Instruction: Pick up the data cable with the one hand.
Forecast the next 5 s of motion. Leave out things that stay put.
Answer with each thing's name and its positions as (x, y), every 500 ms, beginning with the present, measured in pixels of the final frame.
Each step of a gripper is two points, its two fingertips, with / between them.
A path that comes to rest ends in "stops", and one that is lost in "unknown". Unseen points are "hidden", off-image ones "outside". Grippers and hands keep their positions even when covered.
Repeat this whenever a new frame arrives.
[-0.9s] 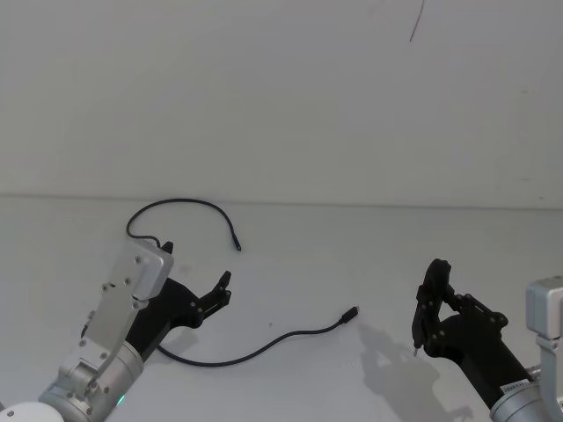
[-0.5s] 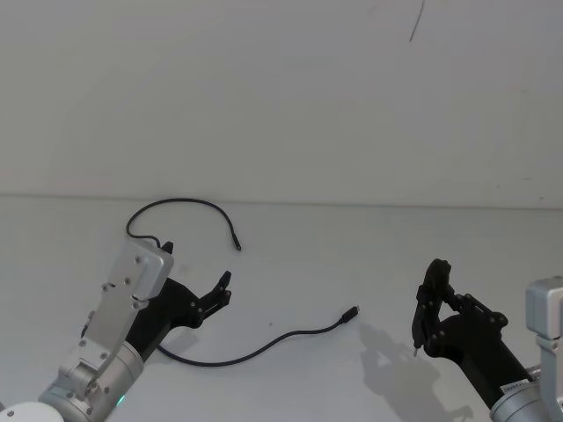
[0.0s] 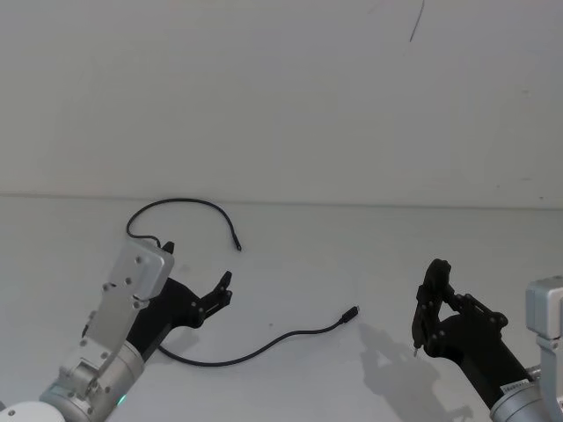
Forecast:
robot's left gripper: (176, 242)/(230, 273) (219, 249)/(269, 282) (260, 257)/(303, 294) (291, 263)/(330, 306) (284, 268)/(320, 314) (271, 283)/(302, 331) (279, 298)/(307, 346) (284, 307)/(309, 350) (292, 322)/(304, 344) (295, 332)/(297, 336) (294, 316)/(296, 319)

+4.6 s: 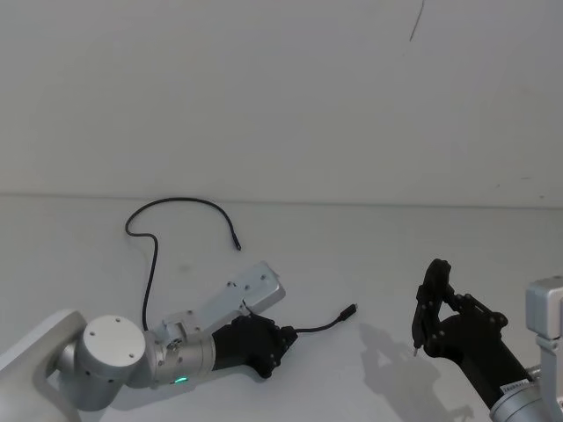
black data cable: (204, 284) (205, 279) (207, 273) (200, 280) (194, 286) (192, 289) stops
black tester pen: (428, 303) (428, 303) (428, 303) (428, 303) (426, 299) (410, 280) (393, 272) (385, 266) (375, 262) (362, 268) (359, 270)
robot's left gripper: (295, 332)/(297, 335) (294, 311)/(296, 314) (284, 302)/(286, 305) (259, 319)/(260, 323) (252, 339)/(253, 343) (250, 345)/(251, 350) stops
robot's right gripper: (424, 293)/(440, 288) (424, 293)/(440, 288) (424, 293)/(440, 288) (424, 293)/(440, 288) (423, 290)/(439, 286) (404, 265)/(420, 261) (387, 263)/(403, 258) (381, 255)/(396, 251) (372, 250)/(387, 248) (360, 256)/(374, 255) (358, 257)/(372, 256)

